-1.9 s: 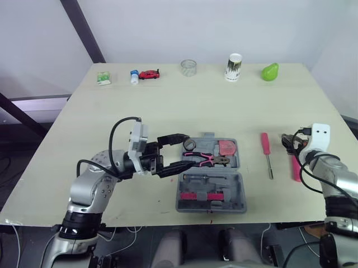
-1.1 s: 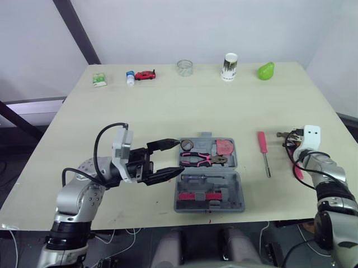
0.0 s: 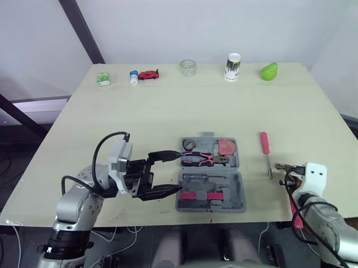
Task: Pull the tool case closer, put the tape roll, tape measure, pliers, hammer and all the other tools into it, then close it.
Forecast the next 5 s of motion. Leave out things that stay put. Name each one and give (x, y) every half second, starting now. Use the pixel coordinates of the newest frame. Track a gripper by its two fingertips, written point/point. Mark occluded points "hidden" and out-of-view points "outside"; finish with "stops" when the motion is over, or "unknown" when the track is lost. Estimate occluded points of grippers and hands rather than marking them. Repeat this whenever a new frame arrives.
pink-handled claw hammer: (293, 195) (294, 194) (295, 194) (295, 194) (296, 194) (301, 189) (317, 195) (313, 176) (303, 180) (292, 182) (292, 182)
left gripper: (183, 155)/(183, 187) (183, 156)/(183, 188) (183, 159)/(183, 190) (182, 161)/(182, 193) (181, 163)/(182, 195) (179, 162)/(182, 195) (182, 160)/(183, 192) (180, 161)/(178, 193) (171, 161)/(166, 194) (167, 166)/(163, 199) (163, 163)/(159, 195)
right gripper: (285, 175)/(290, 174) (287, 174)/(292, 173) (287, 173)/(292, 171) (286, 172)/(291, 170) (286, 170)/(291, 168) (301, 172)/(306, 173) (323, 186)/(325, 190) (314, 192)/(319, 190) (300, 194)/(305, 193) (290, 194)/(295, 192) (289, 195)/(295, 192)

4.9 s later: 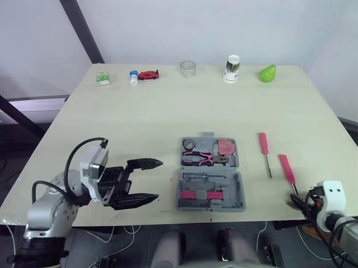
pink-handled claw hammer: (292, 183) (290, 182) (268, 175) (246, 168) (226, 165) (218, 174) (211, 182) (209, 184) (207, 185) stops
left gripper: (163, 163)/(159, 195) (164, 162)/(159, 194) (155, 162)/(152, 193) (147, 162)/(144, 192) (139, 163)/(137, 191) (137, 164)/(135, 192) (136, 165)/(133, 193) (138, 165)/(135, 194) (140, 165)/(136, 194) (141, 168)/(137, 197) (141, 168)/(137, 198)
right gripper: (290, 196)/(295, 194) (286, 189)/(295, 186) (268, 180)/(275, 177) (250, 171)/(254, 168) (234, 166)/(235, 162) (227, 175)/(227, 171) (220, 183)/(220, 178) (217, 184)/(217, 180) (215, 186)/(215, 181) (211, 188)/(211, 182) (206, 185)/(209, 173)

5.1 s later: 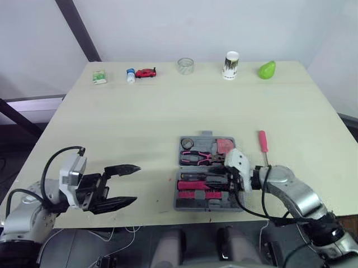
pink-handled screwdriver: (266, 154) (266, 154) (266, 154) (266, 154) (266, 154) (266, 154) (266, 154) (266, 154) (266, 154) (258, 157) (230, 171)
left gripper: (141, 168)/(137, 198) (142, 168)/(138, 198) (145, 166)/(142, 195) (153, 155)/(161, 173) (133, 171)/(142, 185) (149, 160)/(156, 178) (158, 154)/(163, 175) (163, 150)/(167, 174) (167, 146)/(171, 173) (176, 138)/(178, 164) (164, 140)/(162, 166)
right gripper: (205, 184)/(208, 170) (206, 184)/(208, 180) (202, 185)/(204, 183) (234, 165)/(237, 160) (291, 208)/(313, 198) (274, 173)/(296, 166) (267, 157)/(285, 153) (265, 154)/(276, 151) (263, 151)/(268, 150) (254, 157)/(259, 154) (224, 175)/(227, 166)

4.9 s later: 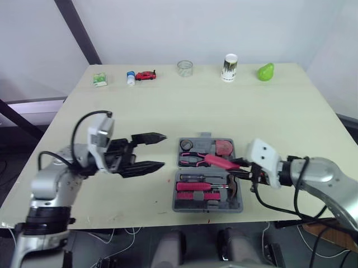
pink-handled screwdriver: (234, 166) (215, 191) (207, 202) (205, 204) stops
left gripper: (167, 137)/(165, 164) (155, 148)/(150, 174) (151, 153)/(143, 180) (145, 159)/(137, 187) (144, 163)/(136, 193) (147, 165)/(139, 195) (151, 167)/(142, 197) (141, 172)/(134, 202) (141, 173)/(135, 203) (147, 163)/(149, 185) (154, 150)/(166, 164)
right gripper: (227, 171)/(232, 161) (210, 194)/(211, 187) (200, 204)/(200, 199) (198, 206)/(198, 201) (196, 205)/(196, 200) (195, 201)/(196, 197) (194, 197)/(195, 194) (195, 202)/(196, 199) (196, 208)/(197, 206) (219, 199)/(226, 190) (248, 186)/(262, 169)

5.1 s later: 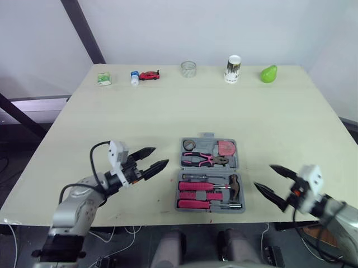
pink-handled claw hammer: (209, 186) (209, 186) (209, 186) (209, 186) (209, 186) (209, 187) (210, 188) (210, 189) (210, 192) stops
pink-handled screwdriver: (208, 205) (208, 205) (208, 205) (208, 205) (208, 205) (208, 205) (209, 206) (209, 208) (209, 211) (209, 213) (209, 214)
grey plastic tool case: (210, 175) (210, 175) (210, 175) (210, 175) (210, 175) (210, 175) (210, 176) (210, 178) (210, 180) stops
left gripper: (156, 148)/(169, 160) (146, 155)/(157, 166) (156, 161)/(160, 166) (170, 164)/(170, 165) (177, 166)/(178, 167) (183, 168)/(184, 169) (183, 169)/(183, 170) (183, 171)/(183, 172) (182, 173)/(182, 175) stops
right gripper: (254, 183)/(270, 165) (270, 192)/(286, 176) (262, 181)/(269, 174) (248, 172)/(249, 170) (241, 171)/(242, 170) (236, 171)/(236, 169) (235, 171)/(236, 170) (235, 173)/(236, 171) (235, 175)/(236, 174) stops

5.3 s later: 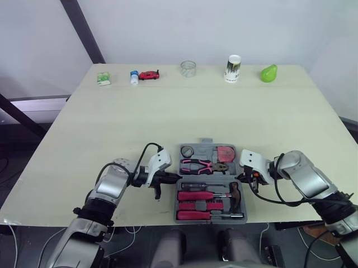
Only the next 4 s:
left gripper: (182, 176)/(182, 178) (179, 174)/(179, 176) (156, 166)/(159, 173) (130, 173)/(137, 188) (170, 175)/(172, 183) (191, 188)/(191, 191) (191, 191)/(191, 193) (190, 191)/(190, 194) (166, 184)/(167, 186)
right gripper: (235, 179)/(235, 177) (238, 178)/(239, 176) (262, 184)/(266, 175) (298, 204)/(311, 185) (261, 173)/(273, 160) (236, 160)/(243, 156) (226, 160)/(228, 159) (222, 156)/(224, 154) (228, 158)/(230, 155)

